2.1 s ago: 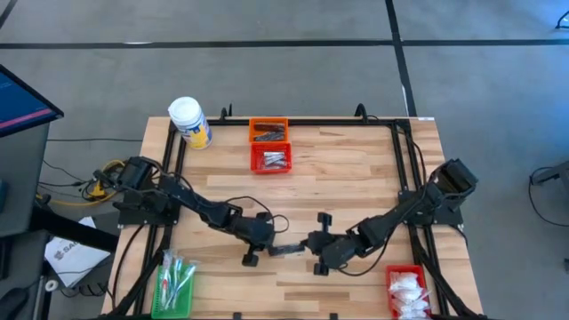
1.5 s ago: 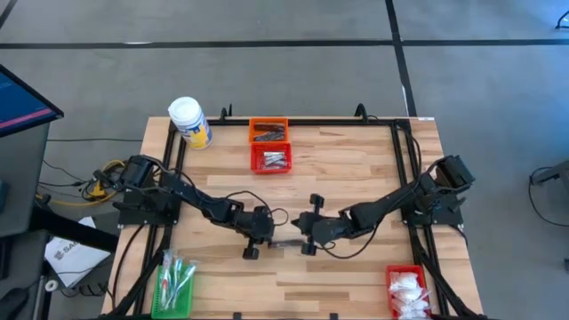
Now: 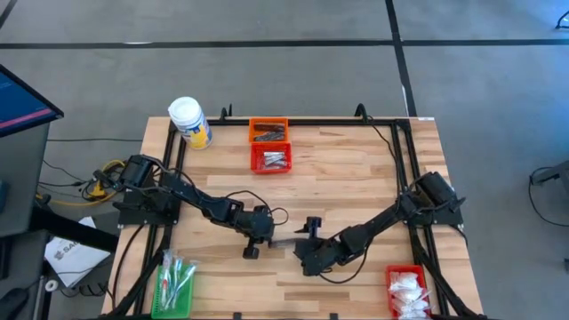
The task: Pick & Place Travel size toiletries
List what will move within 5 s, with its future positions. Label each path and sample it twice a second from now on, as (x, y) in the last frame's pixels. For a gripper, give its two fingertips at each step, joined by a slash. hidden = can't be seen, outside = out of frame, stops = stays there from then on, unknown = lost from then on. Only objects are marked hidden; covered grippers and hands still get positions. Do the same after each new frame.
dark toiletry in clear wrapper: (286, 243) (286, 242) (286, 242) (286, 241) (286, 240) hidden hidden hidden (279, 151) (277, 138) (276, 124)
robot's left gripper: (269, 239)/(269, 239) (269, 240)/(269, 240) (269, 240)/(269, 240) (270, 240)/(270, 240) (267, 230)/(267, 231) (250, 215)/(250, 216) (249, 213)/(249, 214) (249, 213)/(249, 214) (249, 213)/(249, 214) (249, 213)/(249, 214) (256, 203)/(256, 204)
robot's right gripper: (293, 250)/(295, 232) (287, 252)/(288, 234) (284, 236)/(286, 222) (286, 237)/(286, 236) (285, 239)/(285, 239) (284, 234)/(284, 234) (286, 209)/(286, 209) (278, 173)/(278, 173) (274, 156)/(274, 156) (269, 144)/(269, 144) (269, 112)/(269, 112)

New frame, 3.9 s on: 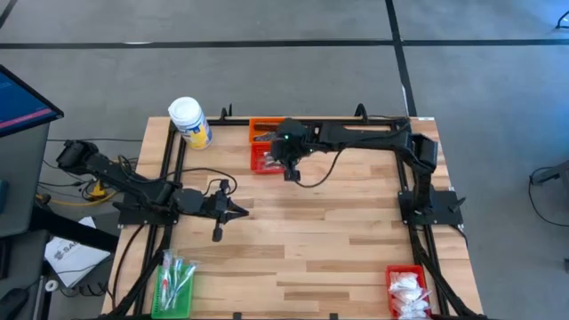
dark toiletry in clear wrapper: (279, 154) (278, 140) (276, 127) (275, 114) (265, 119) (265, 124) (267, 128) (269, 132) stops
robot's left gripper: (249, 213)/(249, 214) (249, 213)/(249, 214) (254, 206)/(254, 207) (258, 193)/(259, 194) stops
robot's right gripper: (274, 159)/(274, 159) (270, 148)/(270, 148) (271, 117)/(271, 117) (273, 115)/(273, 115) (260, 122)/(260, 122) (260, 125)/(260, 125) (262, 127)/(262, 127) (264, 129)/(264, 129) (265, 130)/(264, 127) (263, 124)/(263, 114) (263, 138)/(263, 131)

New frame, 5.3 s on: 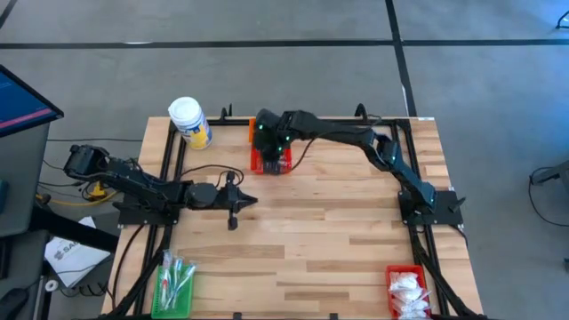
robot's left gripper: (258, 200)/(258, 200) (257, 211)/(257, 212) (257, 211)/(257, 212) (257, 210)/(257, 212) (257, 210)/(257, 211) (258, 210)/(257, 211) (258, 210)/(258, 211) (258, 210)/(258, 211) (258, 210)/(258, 211) (258, 210)/(258, 211) (248, 210)/(248, 211)
robot's right gripper: (263, 158)/(263, 158) (265, 188)/(265, 188) (271, 216)/(271, 216) (280, 220)/(280, 220) (295, 210)/(295, 210) (315, 198)/(315, 198) (329, 193)/(329, 193) (336, 190)/(336, 190) (344, 189)/(344, 189) (351, 188)/(351, 188) (351, 189)/(351, 189)

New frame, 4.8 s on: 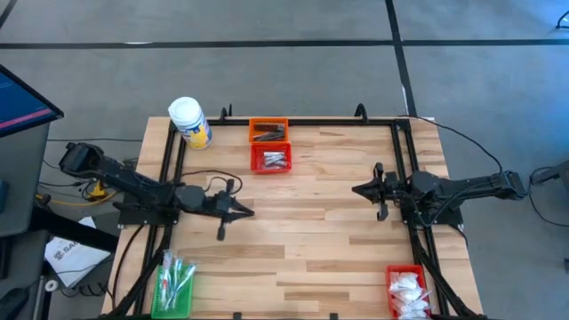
robot's left gripper: (256, 213)/(255, 214) (234, 202)/(234, 203) (222, 204)/(222, 204) (219, 211)/(219, 212) (226, 212)/(225, 213) (228, 215)/(228, 216) (229, 214)/(229, 215) (229, 214)/(229, 215) (227, 202)/(227, 202) (221, 189)/(221, 190) (221, 189)/(220, 190)

